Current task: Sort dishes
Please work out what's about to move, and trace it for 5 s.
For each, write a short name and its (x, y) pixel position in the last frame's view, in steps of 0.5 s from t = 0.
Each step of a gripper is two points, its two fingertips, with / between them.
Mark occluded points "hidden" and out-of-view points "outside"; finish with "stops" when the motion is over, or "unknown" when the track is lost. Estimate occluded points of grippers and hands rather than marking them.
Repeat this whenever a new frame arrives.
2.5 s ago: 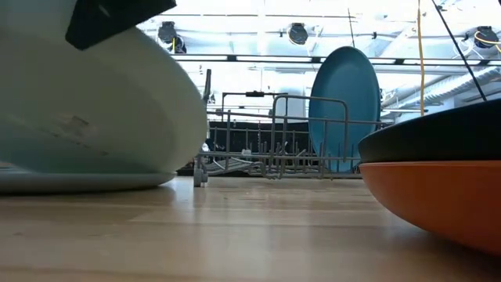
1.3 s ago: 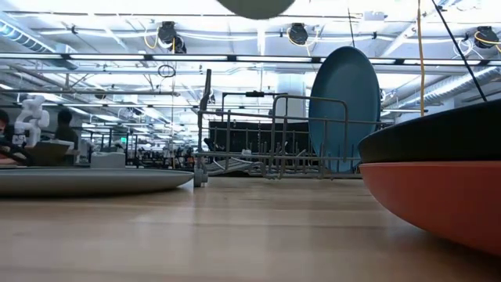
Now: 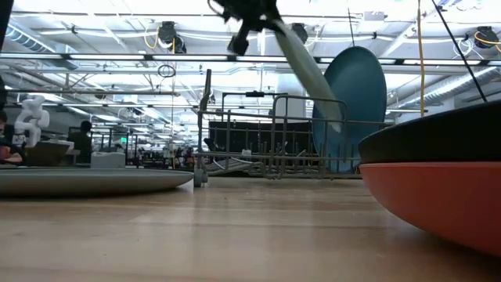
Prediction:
pale green plate: (307, 75) (298, 82) (297, 87) (306, 94) (315, 95) (325, 97) (332, 102) (335, 110) (324, 114) (314, 117) (314, 117)
blue plate: (349, 109) (349, 109) (349, 109) (350, 109) (354, 109) (357, 109) stops
robot's left gripper: (286, 33)/(286, 33) (276, 37)/(276, 37) (276, 46)/(276, 46) (278, 49)/(278, 49) (283, 61)/(283, 61) (301, 51)/(302, 45) (308, 48)/(313, 33) (316, 45)/(321, 29) (319, 45)/(325, 21) outside outside

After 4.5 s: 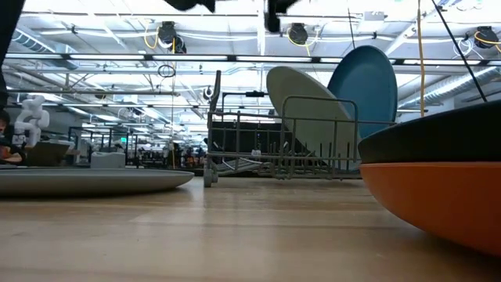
pale green plate: (314, 117) (314, 117) (314, 117) (314, 117) (314, 117) (319, 118) (319, 118) (319, 118) (323, 117) (335, 115) (348, 113)
gray plate: (77, 181) (77, 181) (77, 181) (77, 181) (83, 179) (86, 154) (209, 26) (233, 9) (272, 26) (293, 39) (308, 50)
robot's left gripper: outside outside (113, 71)/(95, 65) (75, 173)/(23, 190) (57, 204)/(37, 212) outside outside outside outside outside outside

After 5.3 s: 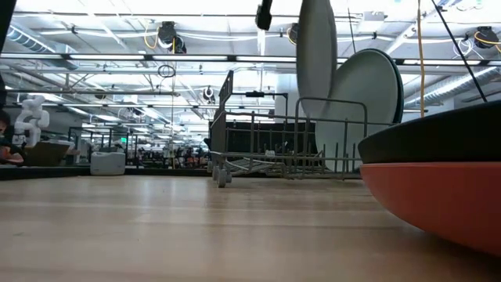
gray plate: (316, 56) (323, 77) (328, 95) (327, 98) (327, 101) (327, 105) (328, 108) (340, 111) (346, 112) stops
robot's left gripper: outside (315, 8)/(315, 8) (324, 33)/(324, 33) (321, 39)/(321, 38) (322, 46)/(324, 39) (334, 33)/outside (325, 71)/(338, 39) (332, 49)/(341, 14) outside (284, 10)/outside (331, 21)/(317, 22)

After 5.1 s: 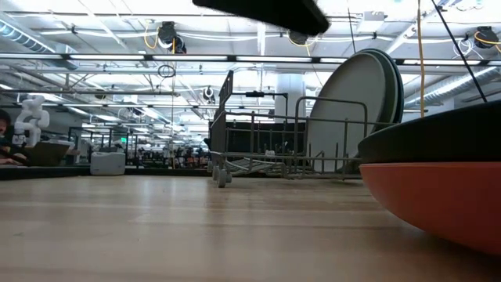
small dark green plate: hidden hidden hidden hidden hidden hidden (434, 90) (323, 0) (308, 0) (300, 0) (295, 1)
robot's left gripper: (326, 26)/(319, 30) (229, 4)/(219, 2) (161, 20)/(154, 18) (157, 14)/(149, 11) (157, 14)/(150, 11) (159, 13)/(153, 11) outside outside outside outside outside
robot's right gripper: outside outside (419, 83)/(438, 79) (459, 143)/(478, 135) (457, 183)/(475, 173) (492, 196)/(493, 195) (439, 71)/(439, 71) outside outside outside outside

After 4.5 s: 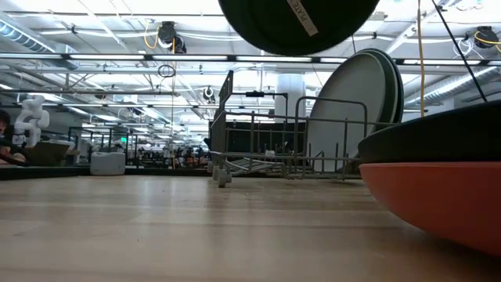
small dark green plate: (300, 0) (295, 1) (290, 2) (285, 3) (300, 52) (310, 86) (311, 97) (313, 107) (309, 102) (302, 109) (306, 117)
robot's left gripper: outside outside outside outside outside (304, 55)/(304, 55) (294, 49)/(294, 49) (307, 68)/(307, 68) (304, 60)/(304, 60) (299, 67)/(299, 67) (306, 84)/(306, 84)

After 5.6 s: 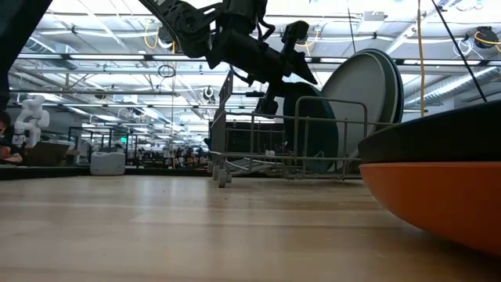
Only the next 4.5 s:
pale green plate: (356, 111) (356, 111) (356, 111) (356, 111) (359, 111) (364, 110) (364, 110) (364, 110) (368, 110) (374, 110)
gray plate: (347, 113) (347, 113) (347, 113) (347, 113) (349, 112) (353, 112) (353, 112) (353, 112) (357, 112) (363, 112)
blue plate: (364, 110) (364, 110) (364, 110) (364, 110) (367, 110) (371, 110) (371, 110) (371, 110) (375, 109) (381, 109)
gray wire dish rack: (309, 142) (309, 142) (309, 142) (309, 142) (312, 141) (316, 141) (316, 141) (316, 141) (320, 141) (326, 140)
small dark green plate: (311, 128) (315, 126) (317, 121) (319, 118) (322, 115) (321, 108) (310, 103) (304, 104) (307, 108) (314, 112)
robot's left gripper: (313, 92)/(316, 84) (318, 84)/(323, 67) (325, 72)/(332, 54) (326, 86)/(335, 69) (324, 74)/(325, 73) (320, 68)/(320, 68) (310, 64)/(311, 64) (299, 60)/(299, 60) (302, 72)/(302, 71) (304, 75)/(304, 74)

